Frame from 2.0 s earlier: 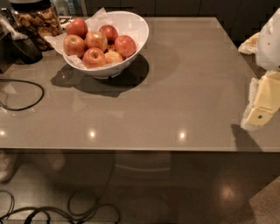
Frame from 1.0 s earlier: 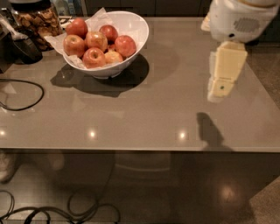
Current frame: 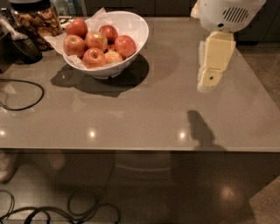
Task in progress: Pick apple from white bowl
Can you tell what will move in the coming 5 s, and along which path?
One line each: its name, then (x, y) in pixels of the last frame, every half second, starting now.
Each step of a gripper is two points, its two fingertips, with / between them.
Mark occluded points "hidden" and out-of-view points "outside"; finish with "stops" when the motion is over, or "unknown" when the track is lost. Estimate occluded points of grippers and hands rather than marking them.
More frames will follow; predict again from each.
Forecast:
robot gripper with yellow fingers: (204, 90)/(192, 16) (190, 73)/(184, 9) (178, 55)/(174, 0) (172, 51)/(168, 0) (157, 41)/(156, 0) (146, 33)/(145, 0) (138, 30)/(138, 0) (132, 33)/(133, 0) (129, 36)/(130, 1) (128, 38)/(128, 3) (126, 40)/(127, 5)

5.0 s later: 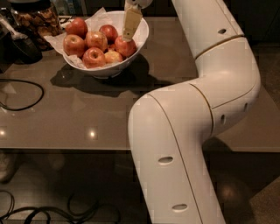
robot gripper with yellow fingers: (126, 40)/(127, 5) (127, 45)/(127, 9) (128, 48)/(128, 12) (129, 50)/(128, 15) (129, 51)/(128, 16) (129, 52)/(128, 17) (129, 52)/(128, 17) (129, 53)/(128, 18) (128, 54)/(126, 19) (127, 55)/(125, 20) (127, 56)/(125, 21)

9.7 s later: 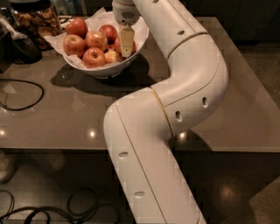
red apple: (125, 46) (125, 46) (125, 46) (125, 46) (125, 46) (125, 47) (125, 48) (124, 47) (121, 44) (118, 40) (114, 37)
robot gripper with yellow fingers: (126, 56)/(123, 22) (126, 57)/(124, 23) (126, 58)/(124, 25) (124, 60)/(123, 27) (123, 61)/(123, 29) (123, 59)/(124, 36) (123, 58)/(124, 39) (122, 57)/(123, 38) (119, 53)/(119, 35) (116, 50)/(117, 31) (112, 48)/(113, 28)

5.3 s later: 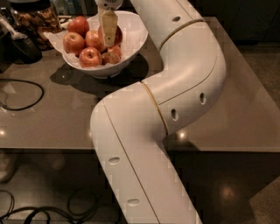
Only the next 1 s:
red apple: (110, 35) (102, 29) (93, 27)
robot gripper with yellow fingers: (109, 46)/(110, 26) (100, 41)/(102, 20) (92, 38)/(94, 17)

